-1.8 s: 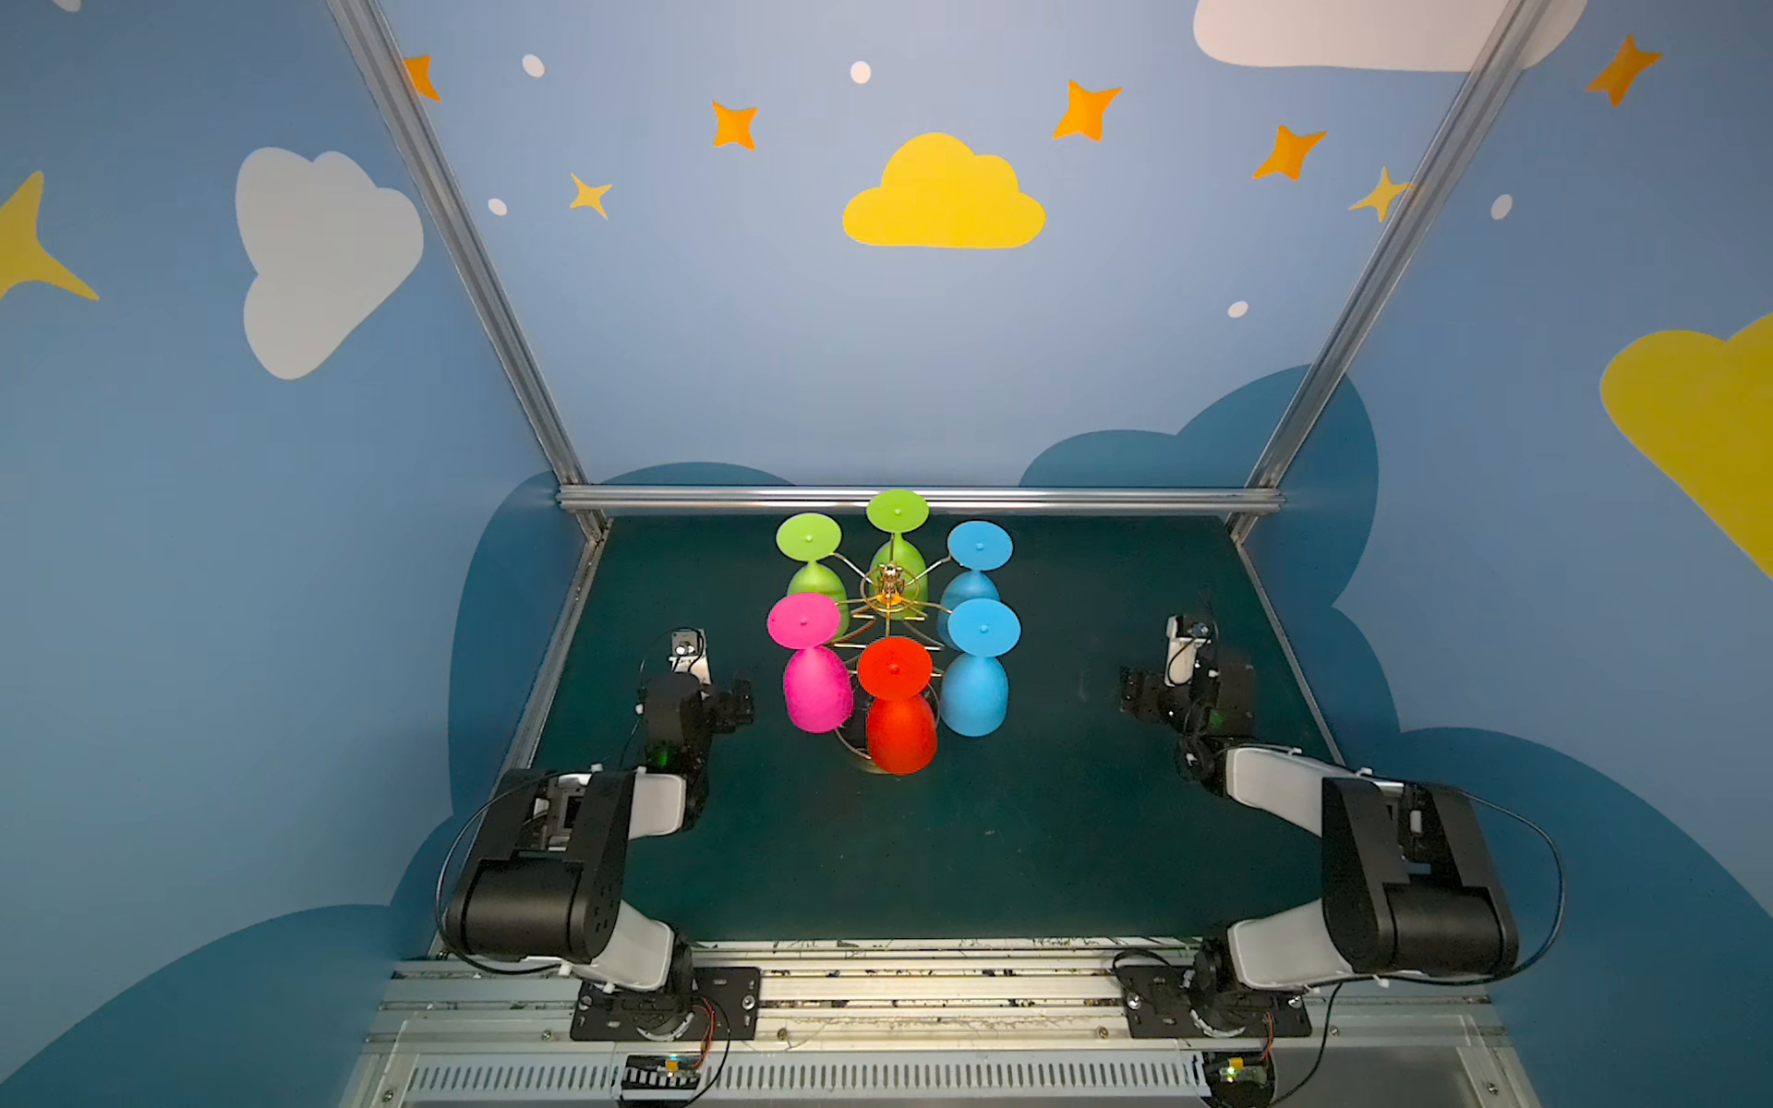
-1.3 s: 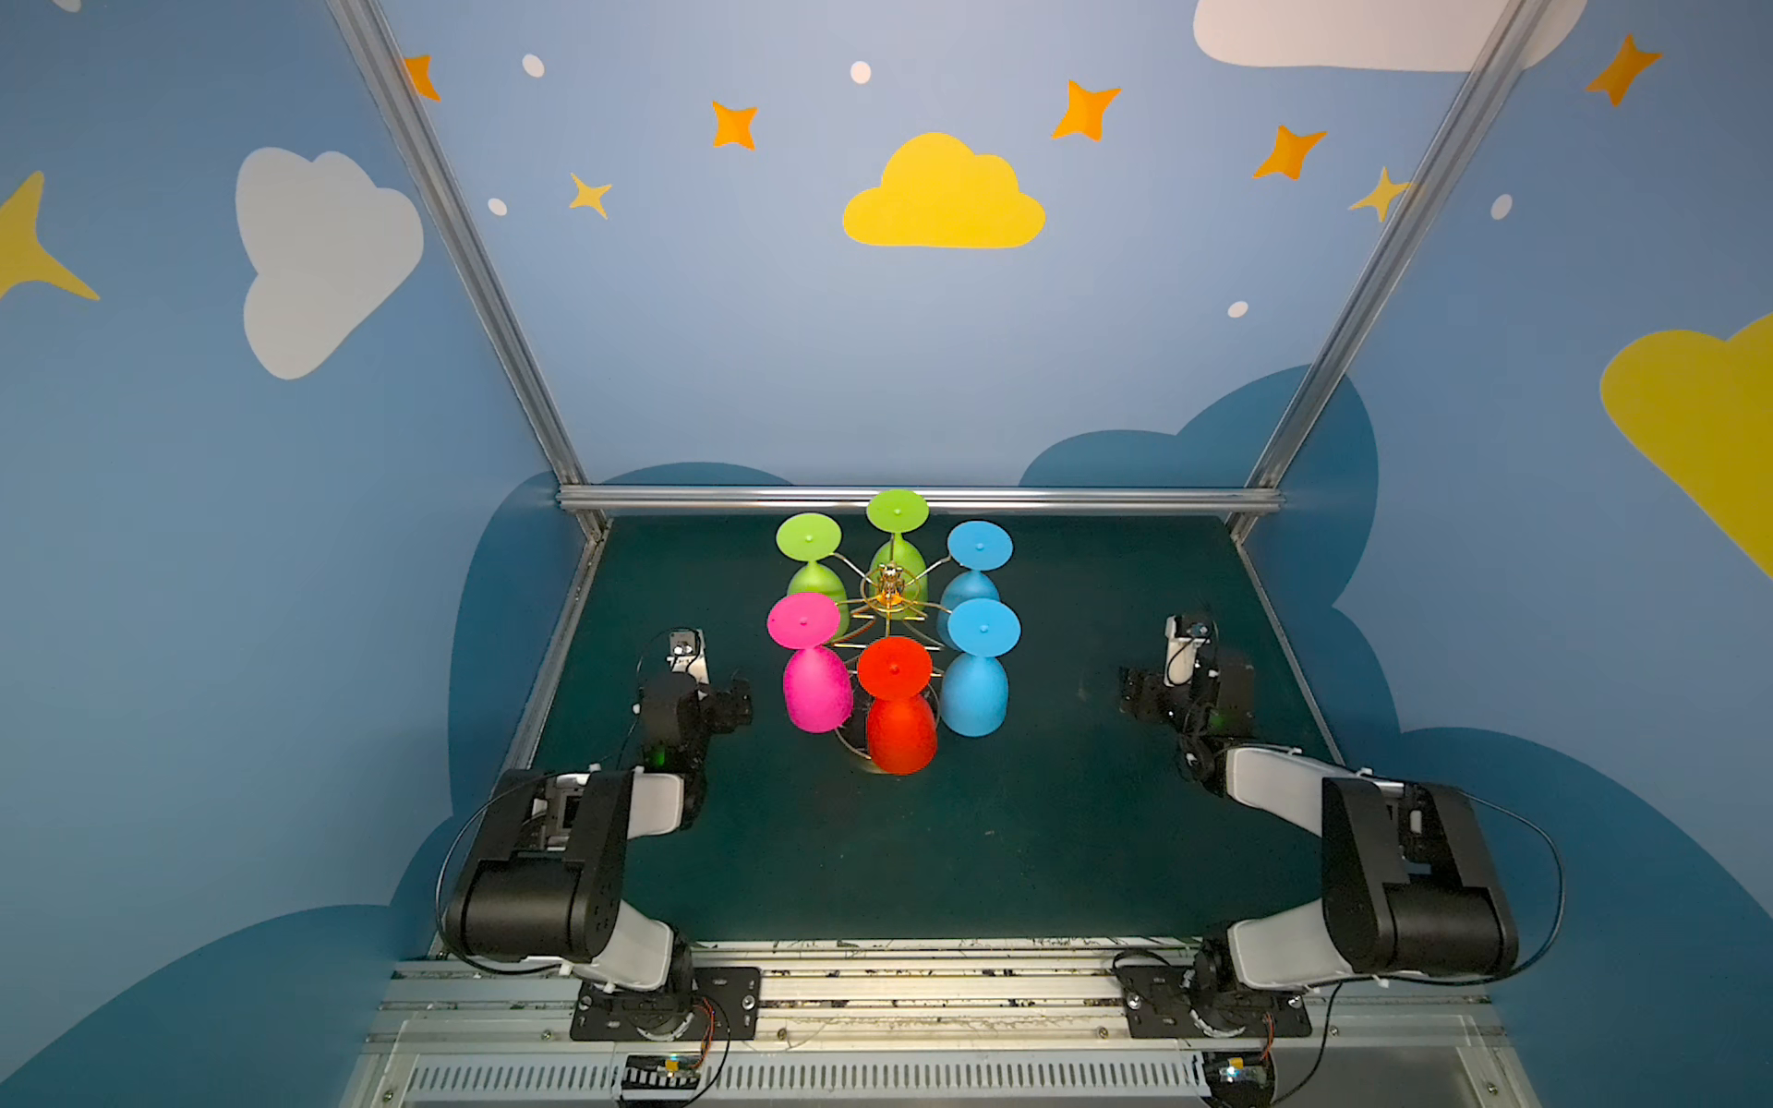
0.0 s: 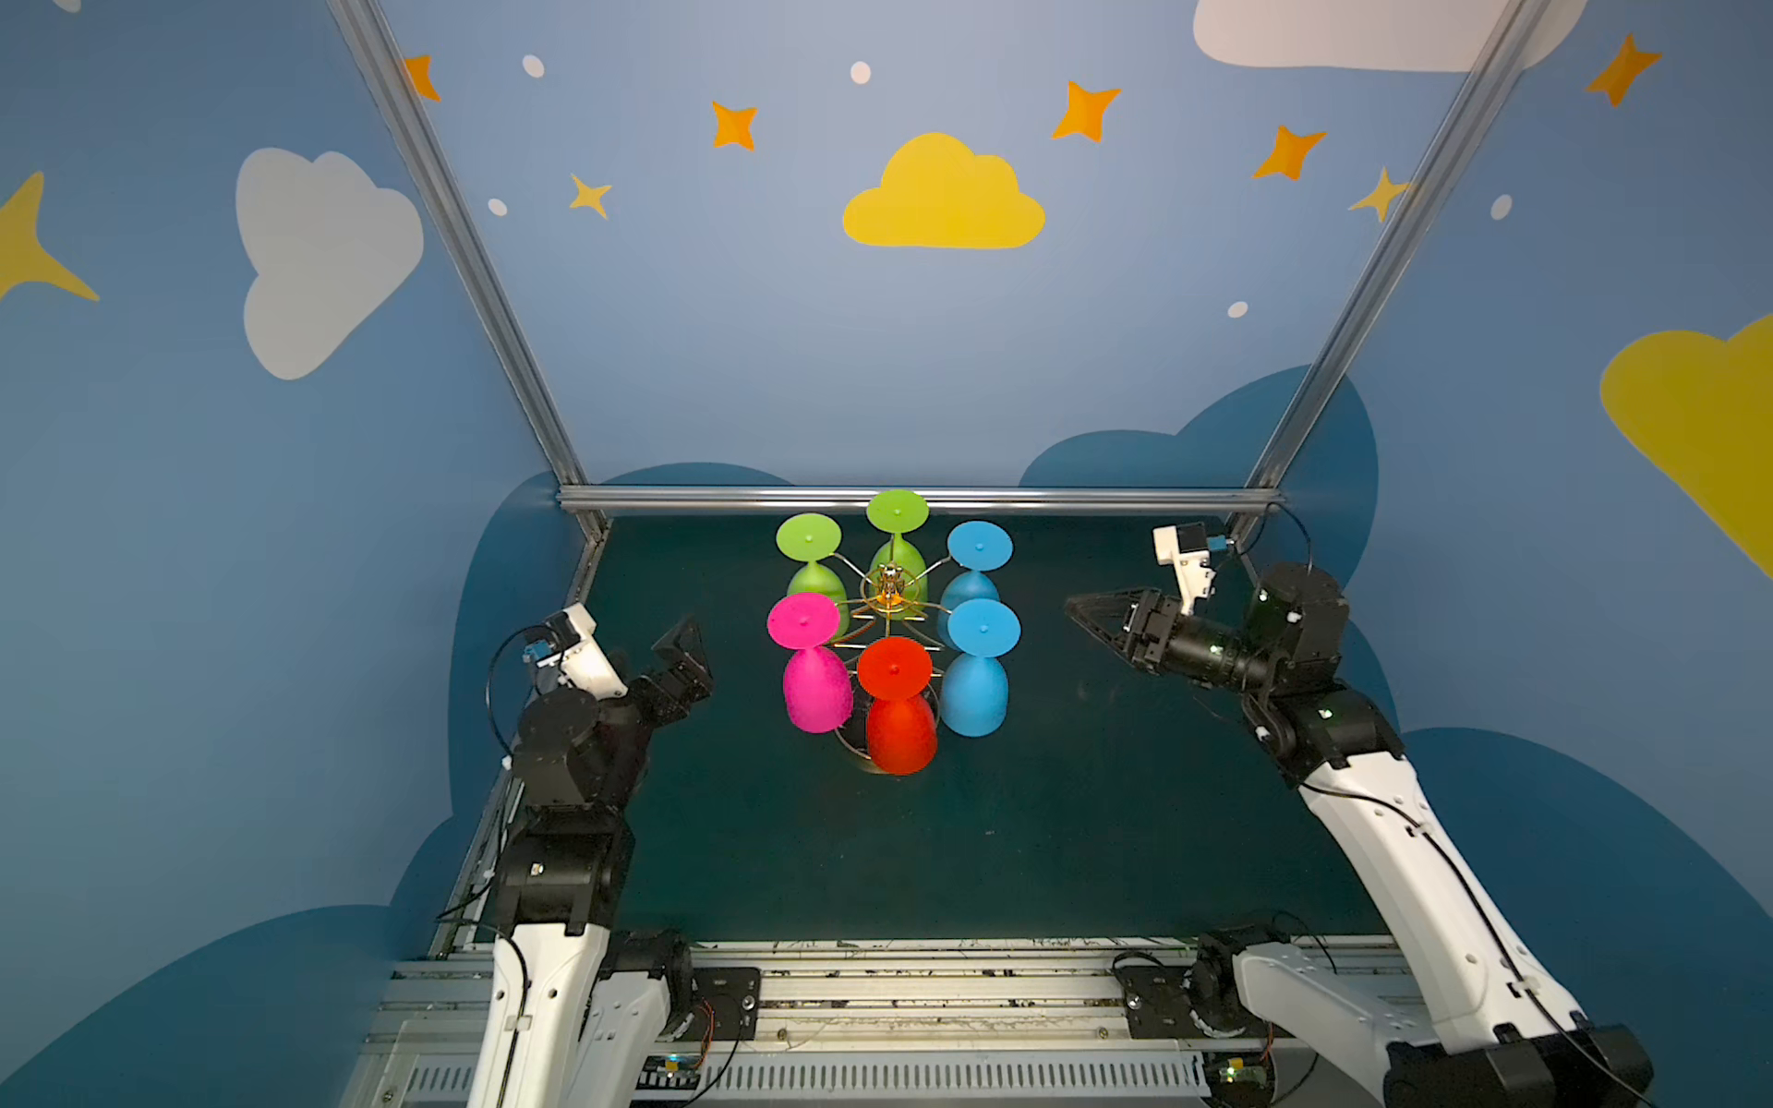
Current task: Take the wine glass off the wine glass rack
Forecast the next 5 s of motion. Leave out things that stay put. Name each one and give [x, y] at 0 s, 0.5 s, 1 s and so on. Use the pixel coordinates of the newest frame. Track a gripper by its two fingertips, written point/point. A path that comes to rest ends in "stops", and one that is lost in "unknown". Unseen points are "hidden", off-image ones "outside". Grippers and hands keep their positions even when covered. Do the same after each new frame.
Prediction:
robot's right gripper: [1068, 604]/[1078, 616] [1014, 634]/[1024, 646] [1001, 632]/[1005, 639] [1002, 623]/[1002, 623] [1002, 622]/[1002, 622] [1010, 617]/[1010, 617] [1002, 608]/[1002, 608] [984, 601]/[984, 601] [965, 602]/[965, 602] [961, 621]/[961, 621] [993, 642]/[993, 642]

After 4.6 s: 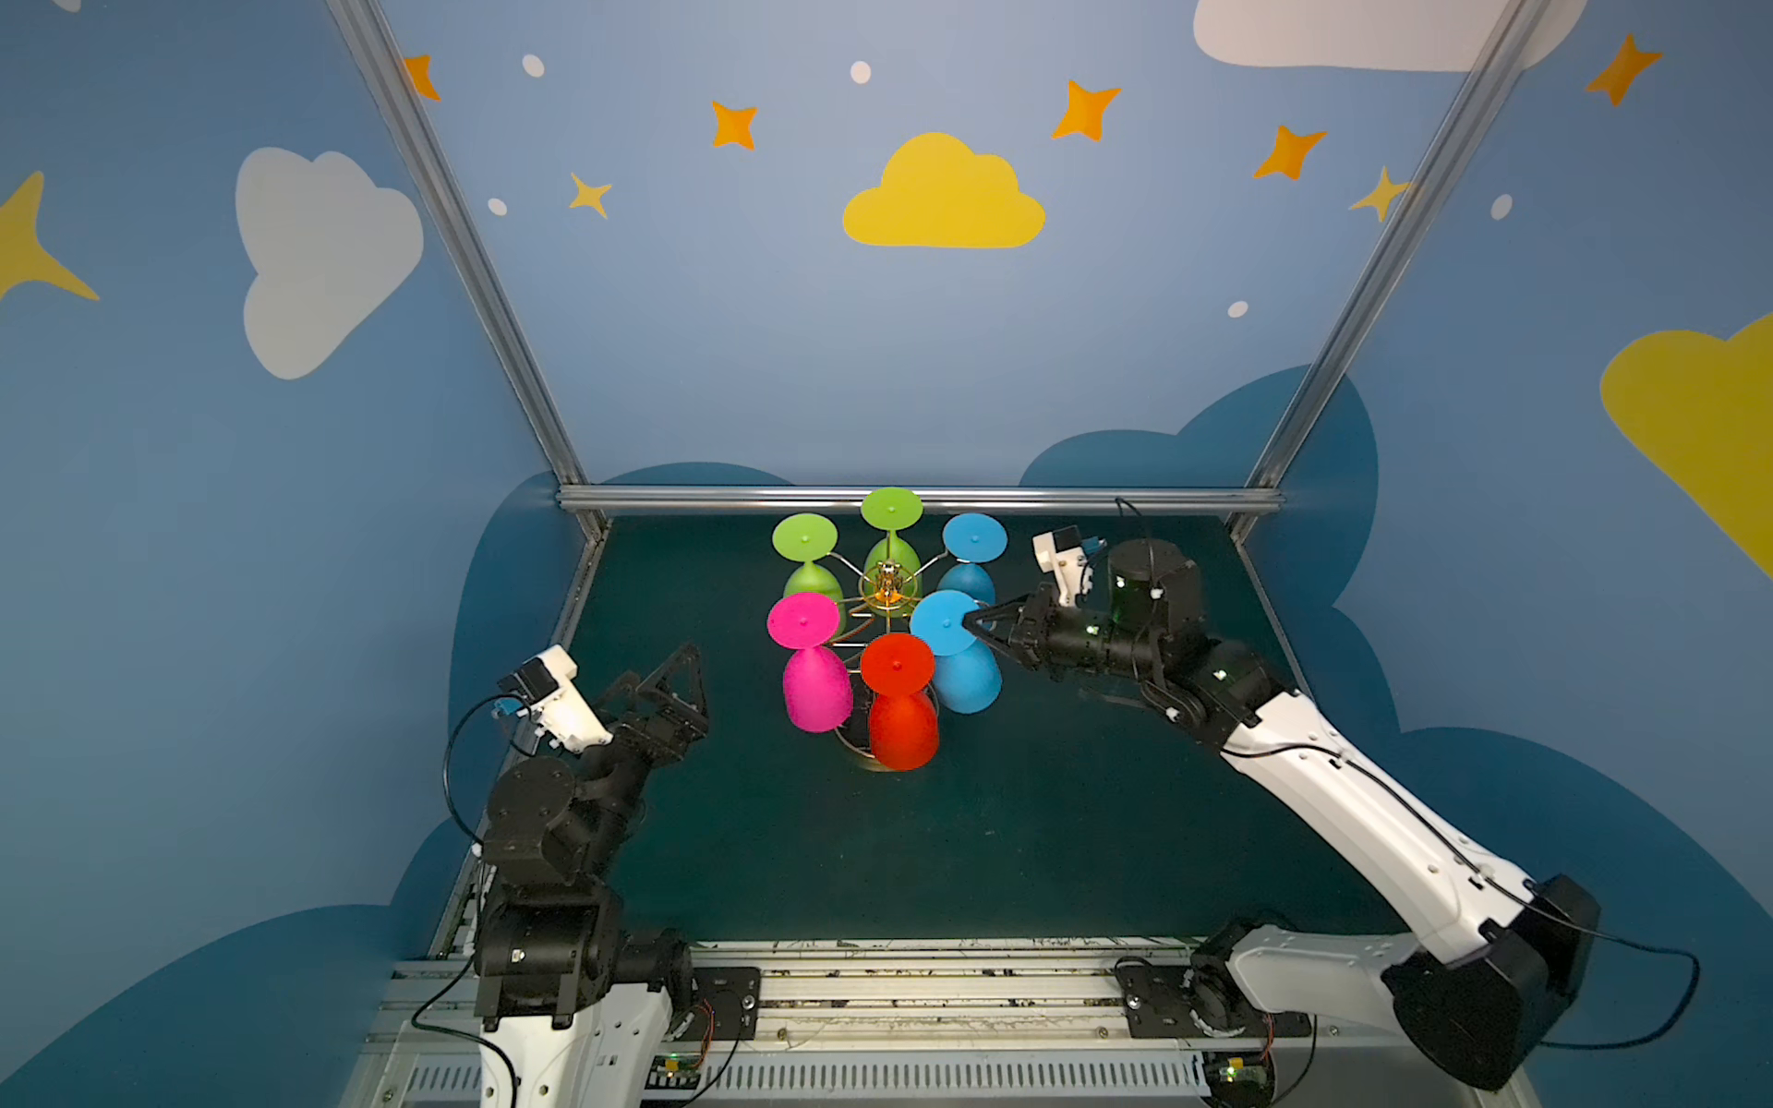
blue plastic wine glass: [958, 651] [986, 676] [1067, 668] [1079, 597] [1086, 539] [1075, 531] [1063, 523] stops
robot's left gripper: [637, 673]/[694, 648] [634, 670]/[689, 644] [634, 640]/[685, 615] [758, 535]/[779, 529] [953, 519]/[967, 522] [1027, 528]/[1036, 531] [1042, 537]/[1042, 537] [1036, 499]/[1036, 499] stops
robot's right gripper: [965, 622]/[966, 622] [996, 647]/[996, 647] [1082, 647]/[1082, 647] [1130, 569]/[1130, 570] [1109, 539]/[1109, 539] [1087, 533]/[1087, 533] [1073, 526]/[1073, 526] [1120, 561]/[1153, 540] [1095, 580]/[1152, 528] [1047, 565]/[1093, 502] [1023, 564]/[1061, 504]

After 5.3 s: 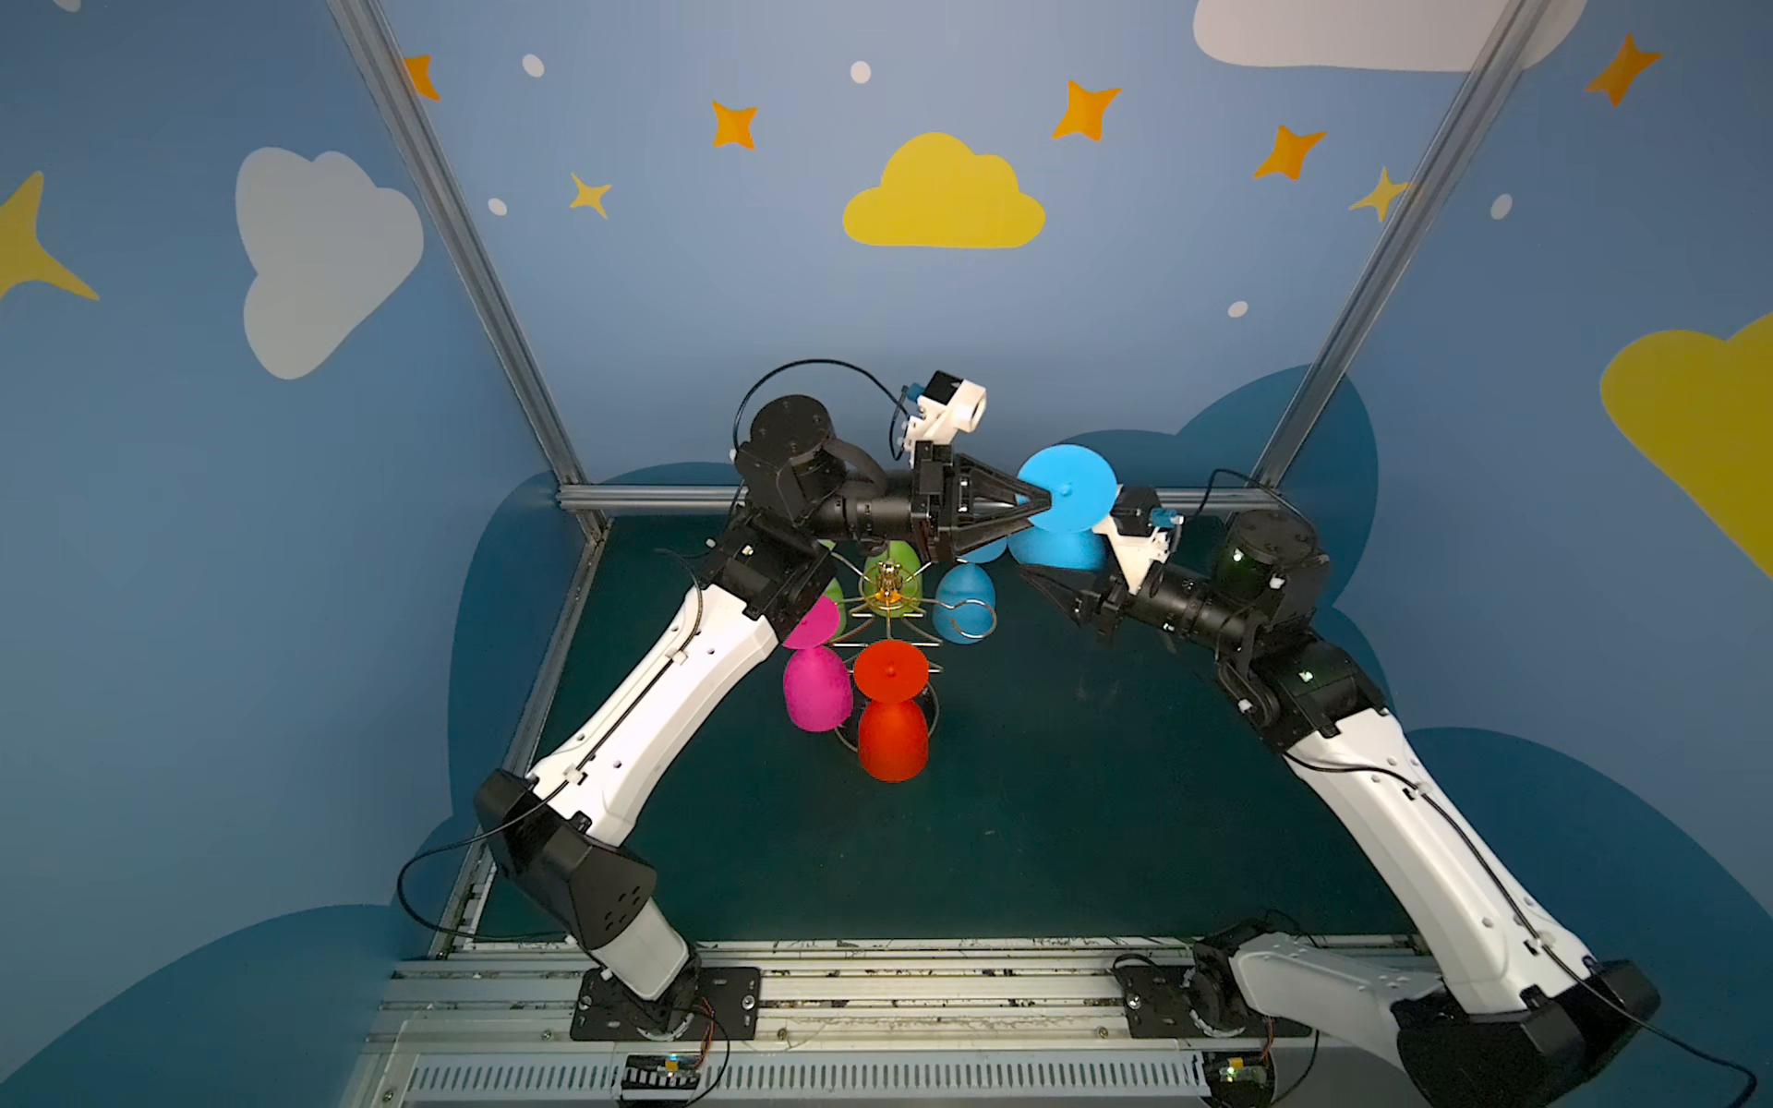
blue plastic wine glass: [1061, 515] [1141, 537] [1141, 573] [1122, 582] [1103, 590] [1083, 598] [1094, 592] [1099, 579] [1079, 540] stops
robot's left gripper: [1044, 507]/[1045, 501] [999, 506]/[1019, 498] [997, 477]/[1030, 528] [1022, 472]/[1044, 524] [1044, 492]/[1056, 532] [1052, 498]/[1060, 527] [1059, 515]/[1060, 518] [1030, 496]/[1030, 497] [987, 479]/[987, 479] [987, 497]/[987, 497] [985, 496]/[991, 500]
robot's right gripper: [1025, 563]/[1048, 527] [1091, 588]/[1128, 556] [1098, 617]/[1136, 592] [1073, 626]/[1108, 603] [1056, 632]/[1089, 609] [1047, 638]/[1080, 617] [1045, 639]/[1079, 620] [1093, 591]/[1137, 570] [1173, 578]/[1213, 566] [1144, 557]/[1169, 556] [1141, 544]/[1141, 544]

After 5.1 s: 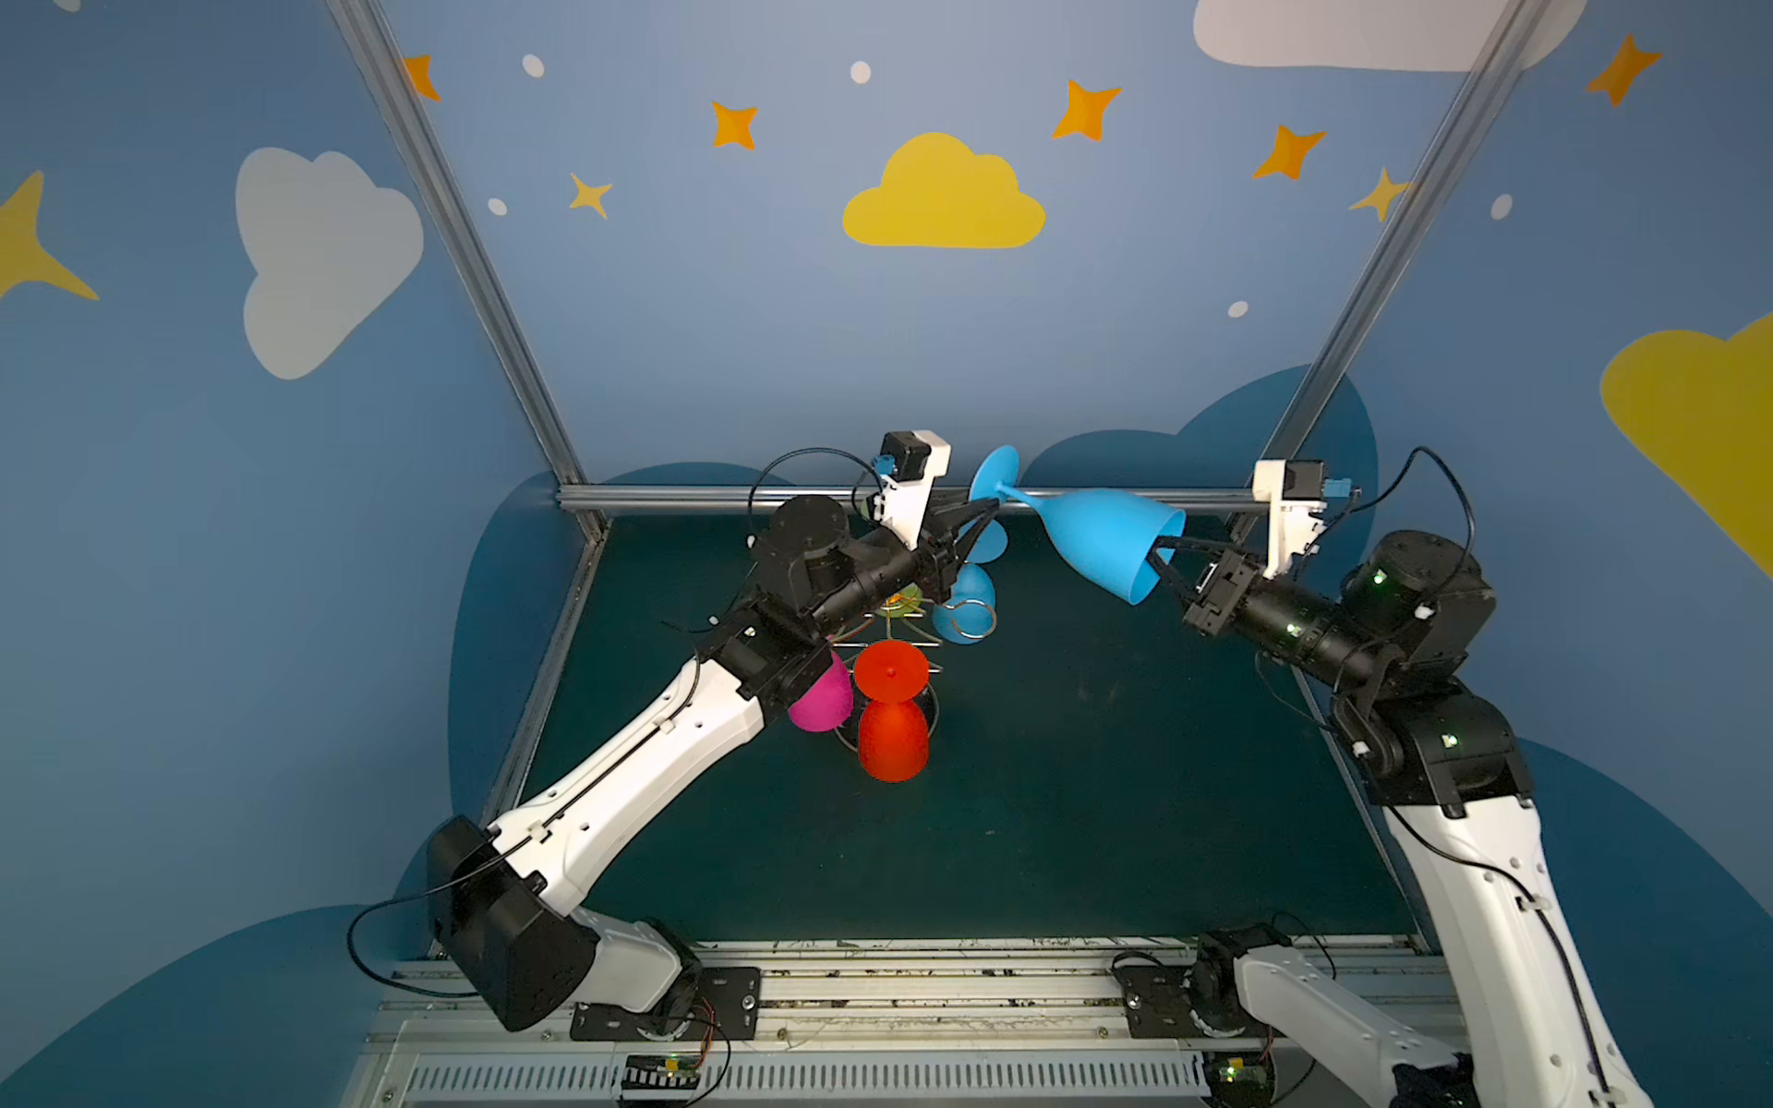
blue plastic wine glass: [1089, 532] [1175, 532] [1125, 579] [1095, 560] [1078, 569] [1067, 582] [1070, 581] [1075, 580] [1082, 579] stops
robot's left gripper: [981, 493]/[993, 502] [873, 471]/[936, 503] [723, 493]/[809, 513] [649, 592]/[738, 597] [629, 614]/[720, 614] [627, 618]/[718, 617] [616, 622]/[709, 620] [605, 631]/[699, 629] [605, 632]/[699, 630] [607, 623]/[698, 614] [629, 615]/[714, 603]
robot's right gripper: [1144, 542]/[1144, 542] [1232, 543]/[1232, 543] [1175, 578]/[1175, 578] [1133, 550]/[1133, 550] [1108, 558]/[1108, 558] [1096, 567]/[1096, 567] [1091, 562]/[1096, 561] [1076, 563]/[1102, 561] [1084, 542]/[1119, 542] [1123, 507]/[1164, 508] [1085, 520]/[1111, 530]

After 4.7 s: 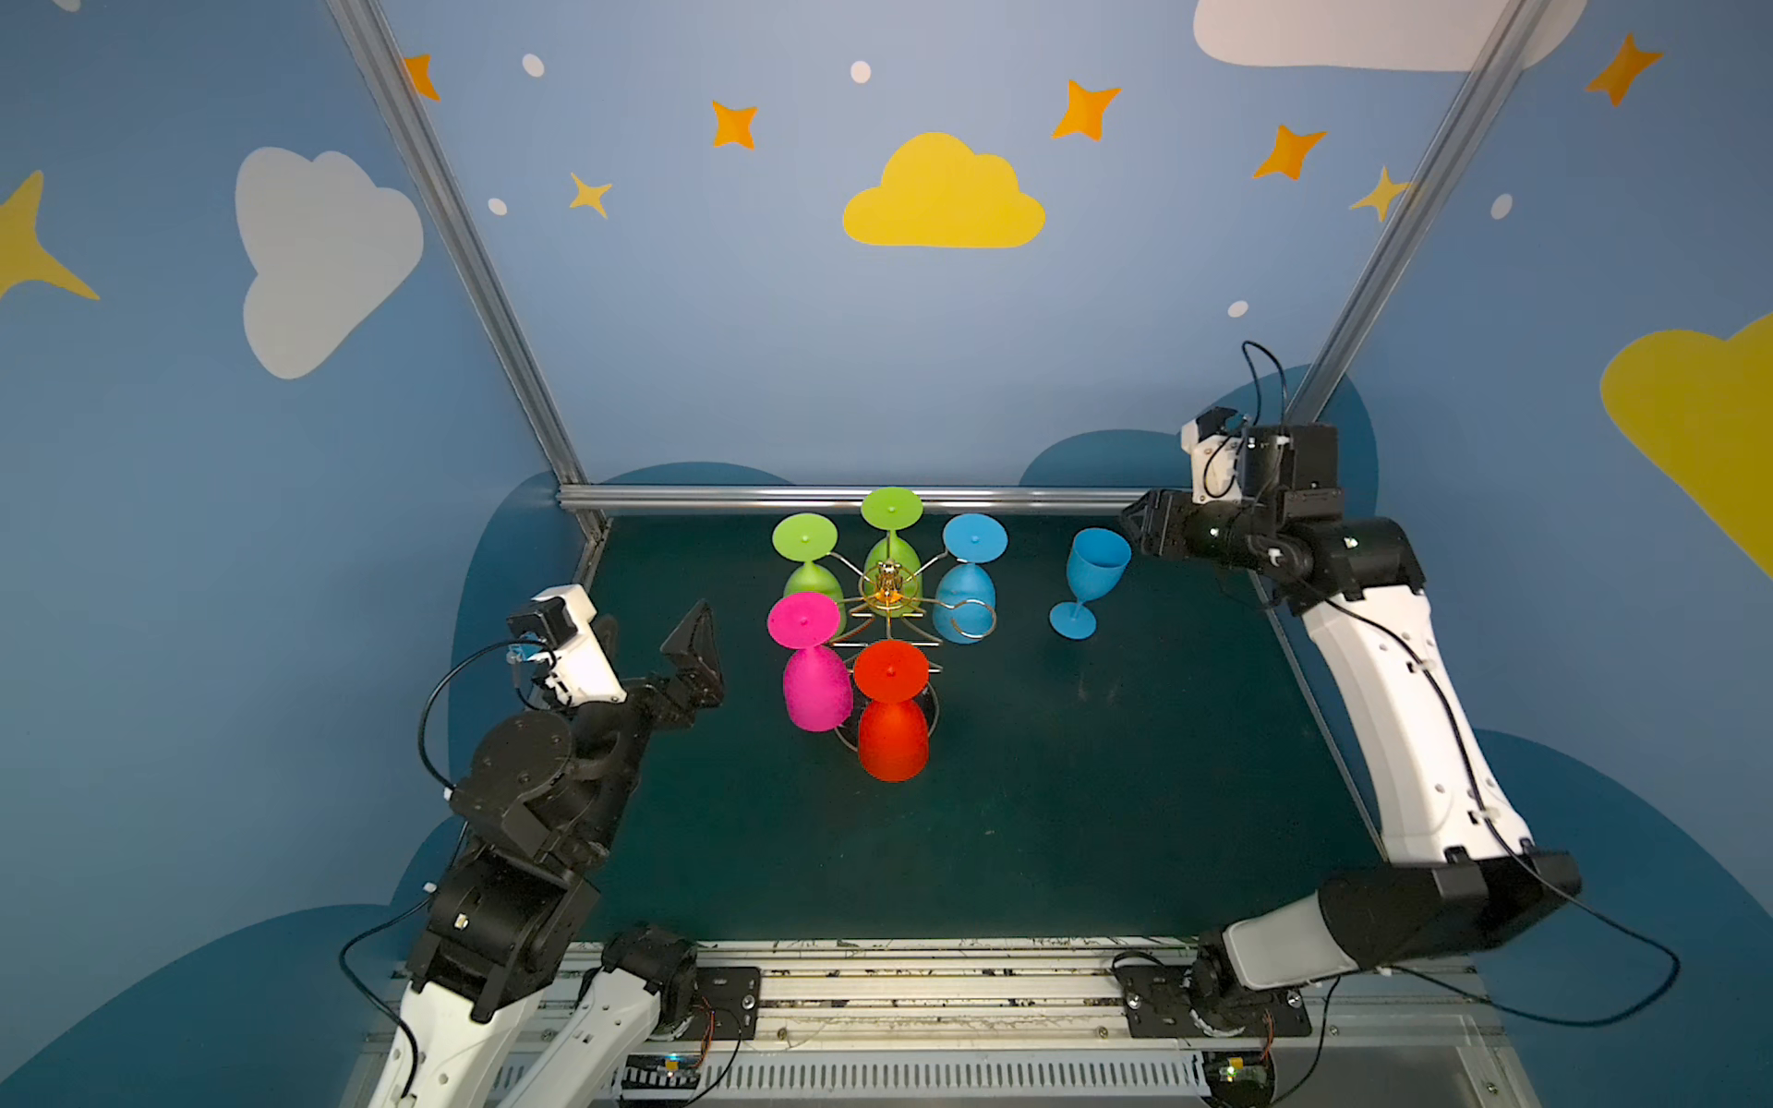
blue plastic wine glass: [967, 579] [967, 579] [963, 579] [961, 579] [964, 576] [972, 568] [967, 565] [966, 581] [969, 593] [1014, 577] [1069, 553]
robot's left gripper: [618, 617]/[706, 606] [634, 617]/[717, 605] [630, 623]/[711, 611] [625, 626]/[706, 614] [625, 626]/[706, 615] [625, 626]/[706, 615] [628, 625]/[708, 615] [629, 624]/[708, 614] [633, 620]/[712, 611] [660, 596]/[737, 589] [809, 522]/[847, 528]
robot's right gripper: [1121, 516]/[1160, 520] [1043, 517]/[1065, 529] [989, 526]/[1007, 539] [980, 530]/[996, 544] [983, 535]/[987, 539] [983, 524]/[983, 524] [973, 528]/[973, 528] [974, 541]/[974, 541] [974, 554]/[974, 554] [1011, 570]/[1011, 570] [1093, 535]/[1093, 535]

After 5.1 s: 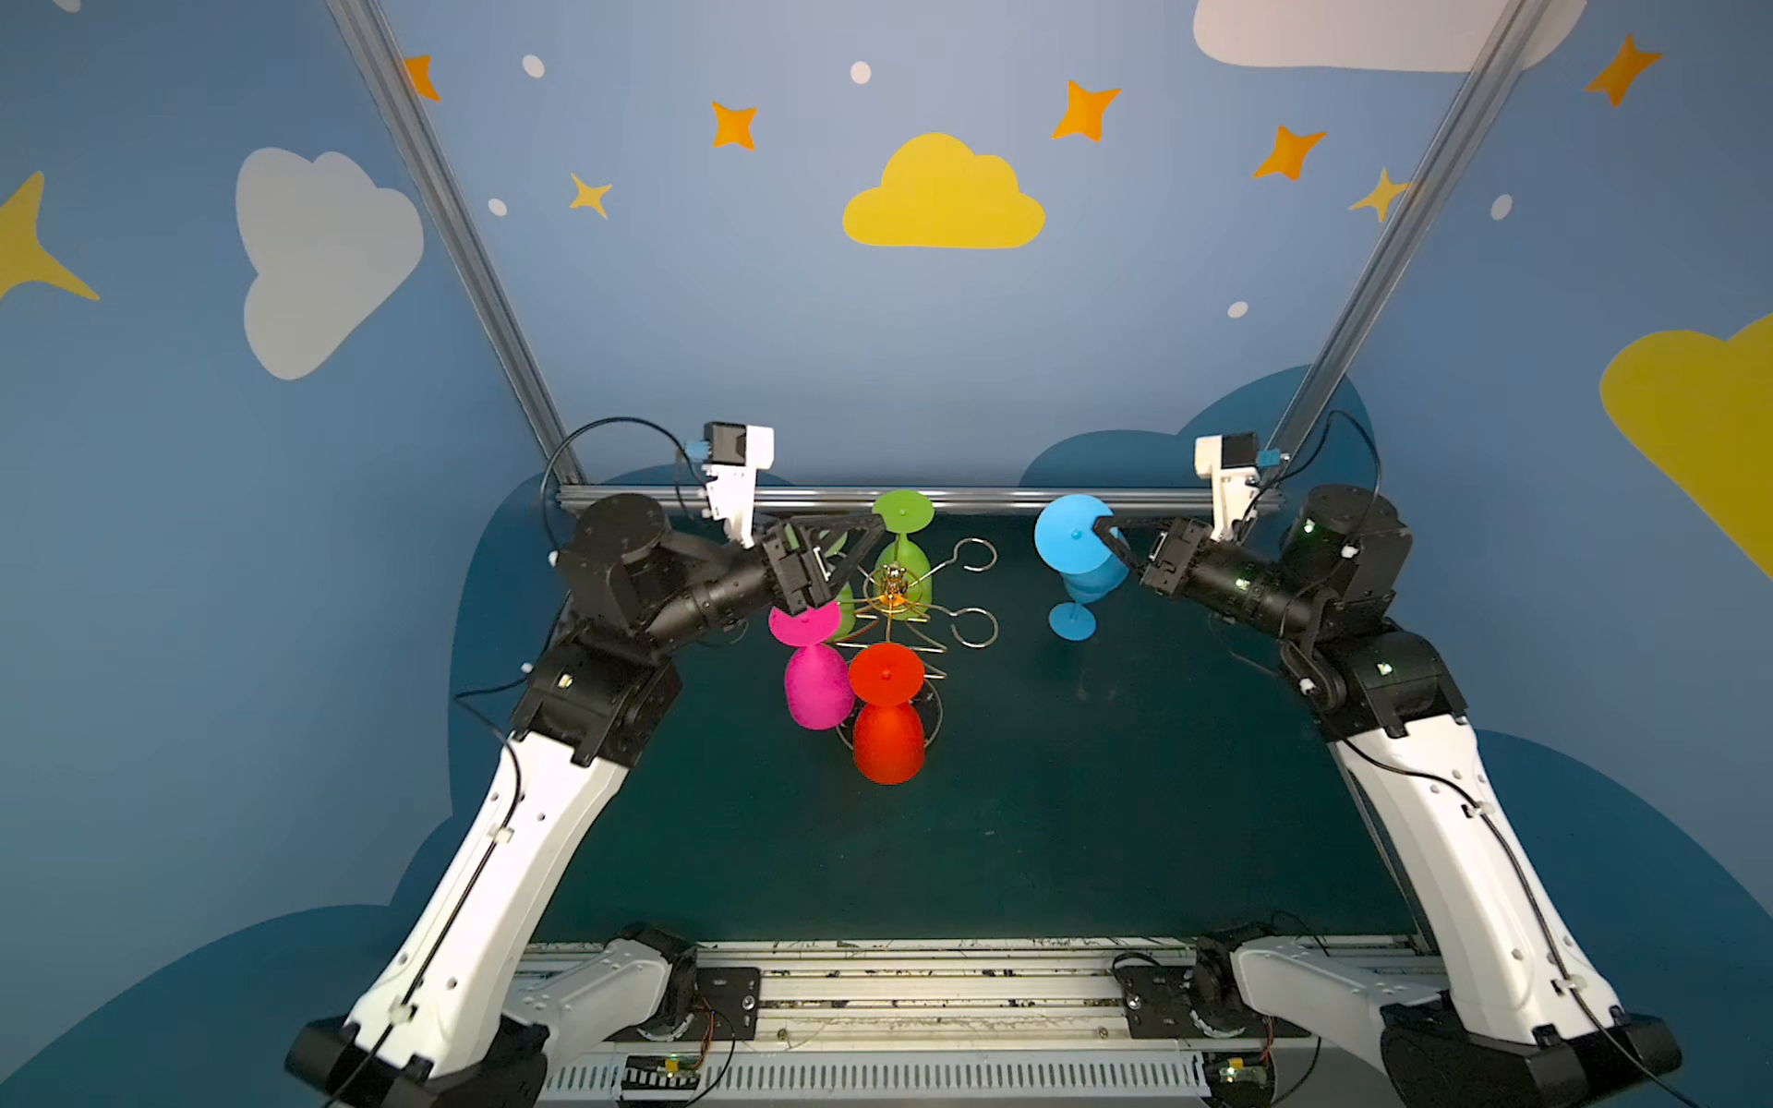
blue plastic wine glass: [1080, 548] [1043, 533] [1021, 526] [1028, 524] [1026, 524] [1002, 526] [991, 526] [991, 518] [996, 518] [1008, 514] [1069, 537]
robot's left gripper: [848, 517]/[878, 523] [960, 518]/[970, 518] [998, 527]/[1005, 528] [977, 521]/[989, 526] [968, 508]/[984, 514] [984, 512]/[994, 515] [991, 507]/[991, 507] [985, 482]/[985, 482] [988, 480]/[988, 479] [989, 482]/[991, 472] [934, 468]/[965, 497]
robot's right gripper: [1097, 525]/[1097, 525] [1068, 503]/[1068, 503] [1040, 512]/[1040, 512] [1051, 510]/[1051, 510] [1050, 514]/[1050, 514] [1024, 512]/[1024, 512] [1009, 515]/[1022, 507] [1042, 572]/[1085, 527] [984, 558]/[1025, 502] [984, 548]/[1006, 518] [1053, 571]/[1086, 545]

